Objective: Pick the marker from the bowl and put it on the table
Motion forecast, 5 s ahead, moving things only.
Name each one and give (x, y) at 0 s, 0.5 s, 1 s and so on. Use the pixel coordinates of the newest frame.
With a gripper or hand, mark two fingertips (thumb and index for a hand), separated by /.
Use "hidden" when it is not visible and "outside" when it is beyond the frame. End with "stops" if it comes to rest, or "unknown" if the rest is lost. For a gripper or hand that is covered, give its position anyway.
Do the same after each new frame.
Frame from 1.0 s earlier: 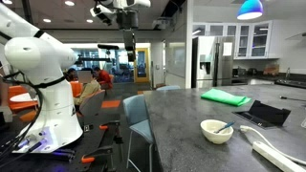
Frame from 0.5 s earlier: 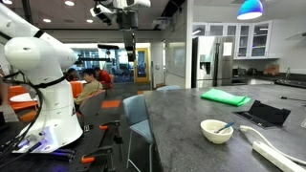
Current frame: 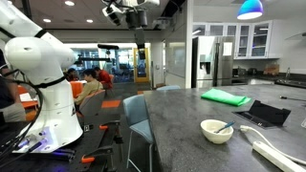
blue marker: (224, 128) (224, 128) (224, 128) (224, 128) (224, 128) (224, 127) (223, 127) (222, 128) (213, 135) (204, 143) (198, 148)
human hand: outside outside (22, 86)/(29, 91) (26, 91)/(32, 96) (28, 96)/(34, 99) (26, 95)/(32, 97) (23, 93)/(30, 95) (19, 91)/(27, 94) (13, 96)/(21, 99) (8, 102)/(15, 105) (4, 105)/(11, 108)
gripper: (144, 59)/(143, 58) (182, 71)/(175, 69) (209, 96)/(199, 91) (221, 111)/(210, 104) (224, 121)/(213, 112) (223, 129)/(216, 122) (224, 135)/(219, 130) (224, 129)/(223, 127) (216, 113)/(215, 112) (210, 136)/(209, 134) (202, 157)/(201, 152)

